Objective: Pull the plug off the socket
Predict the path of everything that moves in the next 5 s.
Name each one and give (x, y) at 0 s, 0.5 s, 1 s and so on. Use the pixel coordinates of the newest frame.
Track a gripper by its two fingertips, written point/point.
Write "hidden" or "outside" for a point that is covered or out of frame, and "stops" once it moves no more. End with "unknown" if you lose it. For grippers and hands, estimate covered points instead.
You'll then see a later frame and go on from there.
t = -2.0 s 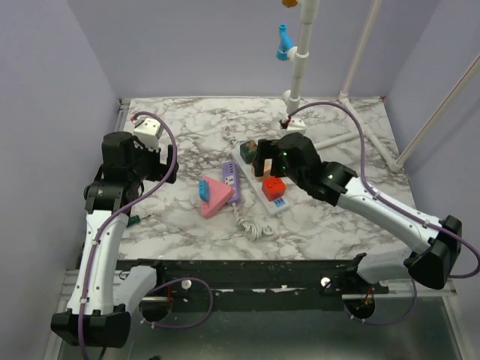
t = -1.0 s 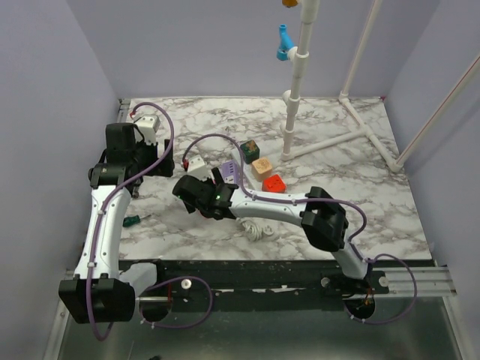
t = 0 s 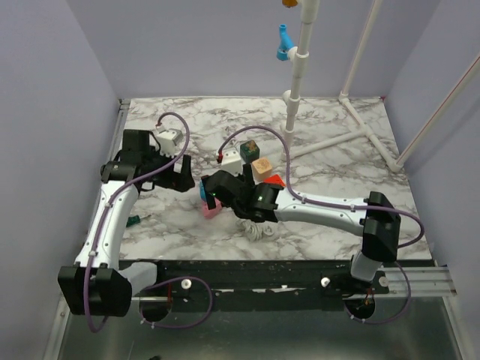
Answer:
blue plug adapter: (204, 191) (205, 193) (205, 191) (202, 192) (197, 192) (192, 193) (192, 193) (188, 193) (195, 176) stops
pink triangular socket: (215, 196) (215, 197) (215, 196) (211, 198) (206, 198) (200, 200) (200, 200) (197, 200) (205, 181) (213, 181) (221, 184)
purple power strip: hidden (232, 182) (235, 187) (232, 190) (227, 191) (223, 191) (222, 191) (218, 189) (231, 170) (239, 171) (247, 174)
coiled white cord: (253, 229) (253, 229) (253, 231) (248, 233) (243, 233) (239, 232) (239, 232) (236, 231) (236, 230) (237, 231) (238, 234)
robot's left gripper: (171, 176)/(194, 184) (196, 185)/(214, 191) (207, 188)/(209, 189) (205, 188)/(207, 189) (198, 189)/(200, 189) (192, 189)/(195, 190) (194, 192)/(198, 194) (191, 193)/(194, 194) (199, 175)/(203, 176) stops
robot's right gripper: (212, 193)/(239, 185) (233, 188)/(259, 185) (237, 190)/(262, 190) (231, 198)/(254, 200) (221, 194)/(240, 199) (218, 198)/(235, 204) (209, 196)/(225, 203) (210, 196)/(217, 200) (218, 179)/(230, 182) (225, 180)/(239, 184) (232, 182)/(247, 187)

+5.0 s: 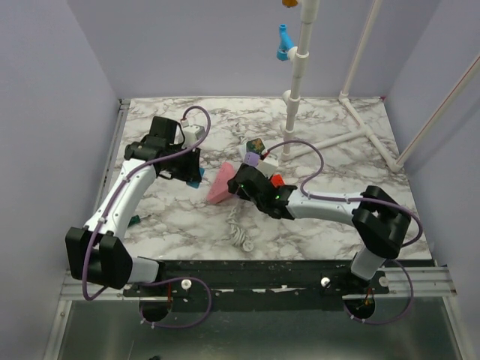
blue plug adapter: (195, 178) (185, 169) (192, 173) (193, 169) stops
pink triangular socket: (221, 184) (227, 194) (227, 196) (227, 197) (218, 200) (215, 202) (212, 197) (210, 195) (209, 194) (204, 193) (202, 193)
purple power strip: (247, 174) (252, 183) (251, 184) (251, 185) (242, 187) (230, 192) stops
coiled white cord: (239, 234) (241, 242) (241, 244) (241, 244) (240, 245) (239, 246) (238, 246) (236, 244) (235, 242) (232, 240) (230, 238)
robot's left gripper: (197, 178)/(200, 179) (188, 168)/(191, 169) (180, 164)/(197, 167) (178, 162)/(198, 168) (185, 177)/(202, 193) (203, 203)/(213, 227) (201, 198)/(213, 222) (200, 207)/(204, 215) (198, 204)/(202, 210) (194, 202)/(198, 208) (193, 202)/(198, 208)
robot's right gripper: (232, 182)/(247, 187) (238, 192)/(253, 195) (237, 195)/(252, 198) (237, 195)/(252, 198) (228, 196)/(243, 199) (218, 197)/(232, 203) (218, 197)/(231, 204) (218, 196)/(231, 204) (219, 193)/(230, 202) (216, 188)/(226, 199) (213, 185)/(229, 200)

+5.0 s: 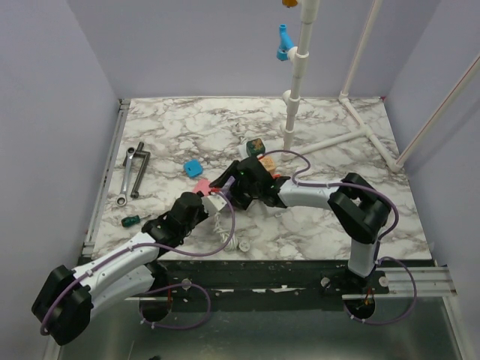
pink triangular socket: (202, 193) (205, 191) (205, 191) (205, 188) (195, 150) (184, 170) (180, 176) (179, 180) hidden (173, 193) (173, 193)
purple power strip: (227, 190) (227, 188) (227, 188) (227, 186) (232, 184) (218, 151) (219, 155) stops
coiled white cord: (230, 238) (230, 238) (230, 238) (229, 236) (229, 238) (221, 204) (226, 203) stops
robot's left gripper: (193, 202)/(198, 208) (194, 201)/(198, 206) (193, 200)/(198, 206) (191, 197)/(196, 202) (182, 160)/(188, 166) (166, 176)/(172, 181) (168, 185)/(173, 191) (167, 189)/(178, 203) (166, 175)/(185, 195) (174, 170)/(194, 191) (176, 179)/(196, 197)
robot's right gripper: (213, 185)/(228, 200) (227, 178)/(239, 191) (221, 177)/(232, 188) (220, 185)/(226, 191) (228, 183)/(235, 188) (209, 146)/(216, 150) (215, 160)/(222, 163) (215, 164)/(232, 170) (216, 154)/(239, 161) (260, 164)/(287, 168) (275, 179)/(302, 181)

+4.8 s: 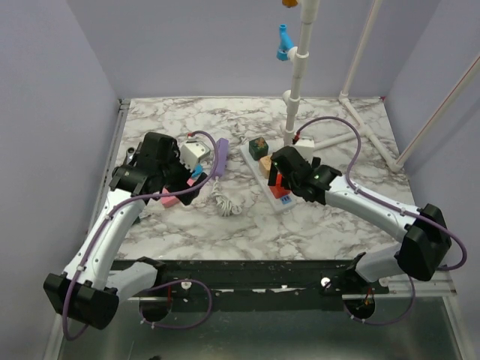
blue plug adapter: (193, 169) (193, 169) (193, 169) (193, 169) (193, 169) (193, 169) (190, 167) (184, 164) (180, 166) stops
purple power strip: (220, 157) (220, 157) (220, 157) (220, 157) (220, 157) (209, 160) (199, 161) (192, 161) stops
white power strip: (267, 178) (267, 178) (267, 178) (265, 178) (253, 179) (234, 187) (222, 190) (215, 189) (212, 185) (211, 181) (219, 178)
red cube plug: (281, 185) (281, 185) (280, 186) (277, 186) (266, 186) (251, 192) (240, 197) (231, 199) (224, 197) (221, 197) (226, 198)
beige cube plug: (269, 166) (269, 166) (269, 166) (268, 166) (258, 166) (242, 173) (232, 177) (225, 178) (222, 175) (222, 173) (230, 173)
dark green cube plug: (258, 148) (258, 148) (258, 148) (259, 147) (253, 149) (237, 158) (226, 162) (220, 161) (221, 157) (226, 154) (237, 152)
robot's left gripper: (178, 174)/(198, 194) (176, 180)/(197, 197) (176, 180)/(197, 197) (176, 180)/(197, 196) (174, 178)/(197, 189) (188, 183)/(209, 194) (205, 202)/(223, 206) (210, 209)/(225, 208) (206, 209)/(211, 208) stops
robot's right gripper: (275, 176)/(302, 179) (274, 182)/(301, 183) (269, 182)/(294, 181) (266, 186)/(285, 185) (255, 185)/(273, 186) (244, 183)/(258, 190) (229, 192)/(243, 197) (225, 189)/(239, 194) (216, 189)/(231, 194) (215, 190)/(230, 195) (221, 191)/(236, 196)

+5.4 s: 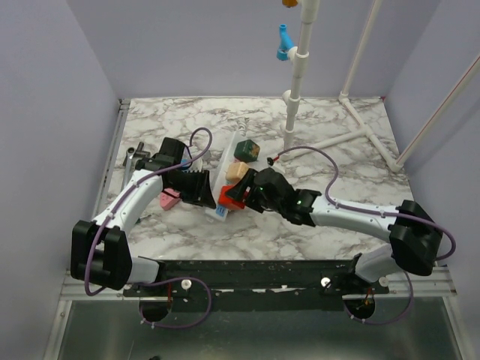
coiled white cord: hidden (215, 205) (213, 205) (212, 204) (211, 203) (206, 200) stops
white power strip: (226, 176) (217, 176) (211, 175) (211, 173) (217, 173) (204, 165) (199, 162) (207, 165) (211, 169) stops
red cube plug: (232, 198) (222, 197) (214, 195) (213, 194) (221, 192) (235, 200) (253, 205) (266, 207) (275, 210) stops
beige cube plug: (237, 173) (229, 175) (221, 175) (221, 175) (229, 174) (218, 166) (213, 164) (222, 168) (227, 172) stops
dark green cube plug: (247, 151) (239, 156) (232, 160) (231, 160) (241, 160) (227, 152) (222, 150) (232, 155) (238, 160) stops
robot's left gripper: (207, 205)/(213, 205) (198, 202)/(204, 203) (192, 196)/(199, 198) (191, 193)/(198, 195) (195, 185)/(203, 187) (188, 178)/(195, 180) (182, 174)/(189, 176) (195, 178)/(202, 179) (193, 178)/(200, 179) (191, 177)/(198, 178) (192, 173)/(199, 174)
robot's right gripper: (229, 192)/(243, 198) (218, 190)/(231, 197) (207, 188)/(224, 197) (205, 187)/(218, 196) (216, 183)/(228, 193) (231, 191)/(241, 202) (249, 195)/(263, 204) (262, 201)/(277, 208) (267, 200)/(289, 211) (278, 191)/(301, 202) (239, 155)/(260, 169)

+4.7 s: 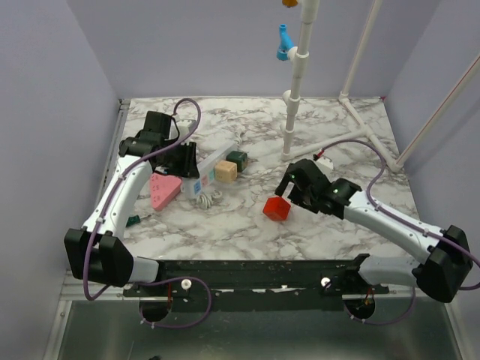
white power strip: (210, 169) (210, 169) (210, 169) (211, 170) (212, 172) (212, 174) (206, 175) (204, 175) (203, 169) (199, 164) (197, 164)
beige cube plug: (226, 171) (227, 173) (227, 173) (227, 173) (226, 174) (225, 176) (221, 178) (218, 178) (218, 173) (215, 166) (213, 165)
dark green cube plug: (237, 160) (237, 160) (237, 161) (237, 161) (237, 161) (235, 161) (231, 163) (229, 164) (229, 155) (225, 146) (223, 145)
robot's left gripper: (192, 174)/(199, 175) (193, 175)/(200, 176) (193, 175)/(200, 175) (193, 176)/(200, 177) (192, 182)/(213, 186) (195, 189)/(212, 194) (194, 191)/(206, 195) (197, 192)/(203, 193) (196, 186)/(203, 188) (195, 179)/(202, 180) (193, 179)/(200, 180)
robot's right gripper: (278, 190)/(301, 201) (228, 166)/(245, 182) (225, 167)/(237, 187) (225, 168)/(231, 182) (224, 170)/(230, 184) (221, 173)/(228, 186) (218, 175)/(226, 187) (213, 177)/(222, 189) (210, 171)/(220, 185) (205, 160)/(215, 173) (204, 156)/(214, 170)

